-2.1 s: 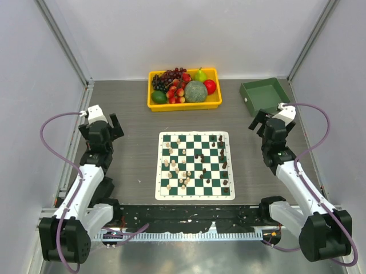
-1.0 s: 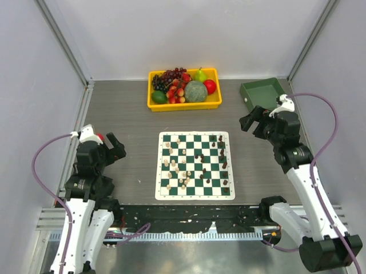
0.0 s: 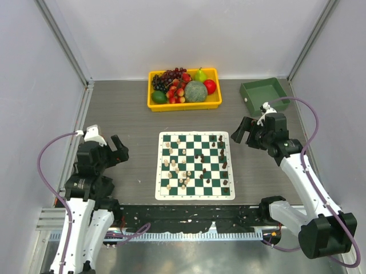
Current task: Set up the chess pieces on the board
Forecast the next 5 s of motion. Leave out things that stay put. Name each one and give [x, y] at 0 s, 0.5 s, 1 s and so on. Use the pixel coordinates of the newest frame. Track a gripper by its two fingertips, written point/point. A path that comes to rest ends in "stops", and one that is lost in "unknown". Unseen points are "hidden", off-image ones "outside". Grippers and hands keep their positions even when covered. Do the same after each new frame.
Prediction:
robot's left gripper: [107, 154]/[127, 148] [115, 156]/[134, 151] [116, 157]/[135, 153] [114, 158]/[133, 153] stops
robot's right gripper: [232, 136]/[249, 141] [225, 133]/[239, 141] [228, 137]/[239, 138] [204, 152]/[211, 150] [200, 153]/[206, 152] [199, 153]/[204, 152] [194, 152]/[199, 151] [194, 154]/[199, 152] stops

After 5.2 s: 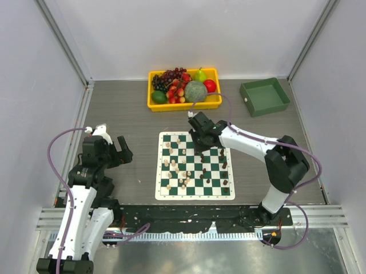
dark chess pawn: [197, 152] hidden [213, 151] [214, 152] [214, 152] hidden hidden [214, 152] [214, 152] hidden hidden
dark chess pawn: [202, 156] [202, 156] [202, 156] [202, 156] [202, 156] [202, 156] [202, 156] [202, 155] [203, 150] [209, 155] [213, 159]
robot's right gripper: [196, 151]/[198, 151] [210, 147]/[213, 146] [213, 149]/[215, 149] [213, 150]/[216, 150] [212, 150]/[217, 150] [203, 149]/[210, 147] [200, 154]/[207, 153] [200, 155]/[204, 154] [203, 148]/[205, 147] [211, 156]/[214, 156] [213, 157]/[216, 157]

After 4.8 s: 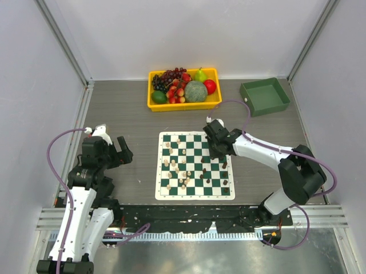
dark chess pawn: [202, 160] [202, 160] [202, 160] [202, 160] [202, 160] [202, 160] [202, 160] [203, 159] [208, 160] [214, 166] [214, 166]
robot's right gripper: [212, 156]/[215, 155] [213, 157]/[216, 157] [211, 157]/[217, 156] [201, 157]/[208, 156] [201, 160]/[206, 159] [201, 160]/[206, 159] [201, 160]/[205, 159] [201, 158]/[204, 158] [205, 155]/[207, 154] [213, 164]/[215, 164] [213, 164]/[216, 164]

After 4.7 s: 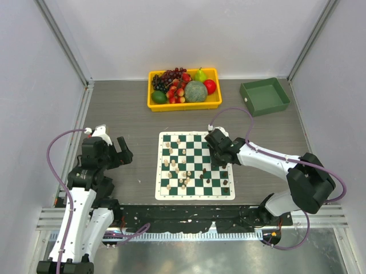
dark chess pawn: [204, 170] [204, 170] [204, 170] [204, 170] [204, 170] [205, 170] [213, 173] [215, 174] [215, 174] [215, 174] hidden
robot's right gripper: [213, 164]/[215, 163] [212, 165]/[216, 164] [209, 160]/[216, 158] [202, 166]/[209, 165] [202, 169]/[208, 167] [204, 169]/[206, 168] [210, 168]/[212, 168] [215, 172]/[218, 171] [214, 172]/[217, 172] [210, 171]/[217, 170] [206, 177]/[213, 176]

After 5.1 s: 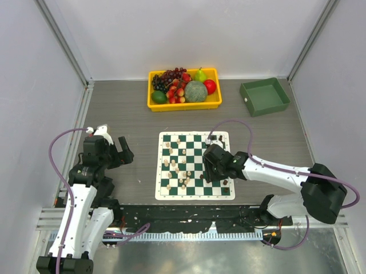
dark chess pawn: [208, 181] [208, 181] [213, 182] stops
robot's right gripper: [206, 179]/[212, 178] [207, 180]/[210, 180] [213, 180]/[216, 180] [215, 183]/[218, 182] [215, 183]/[218, 182] [212, 181]/[218, 180] [201, 173]/[208, 172] [199, 177]/[206, 175] [200, 176]/[203, 175] [200, 176]/[203, 175] [203, 177]/[205, 176]

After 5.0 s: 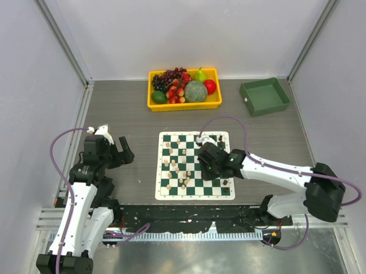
robot's left gripper: [114, 160]/[133, 155] [114, 160]/[133, 155] [114, 160]/[133, 155] [114, 160]/[133, 155] [116, 159]/[135, 155] [114, 145]/[132, 139] [134, 132]/[151, 130] [160, 119]/[177, 123] [171, 132]/[182, 135] [174, 137]/[183, 139] [176, 138]/[182, 140]
robot's right gripper: [203, 177]/[205, 176] [217, 191]/[219, 191] [217, 190]/[219, 189] [214, 190]/[220, 189] [202, 172]/[219, 167] [210, 152]/[231, 149] [220, 143]/[241, 144] [215, 147]/[235, 147] [218, 145]/[237, 145] stops

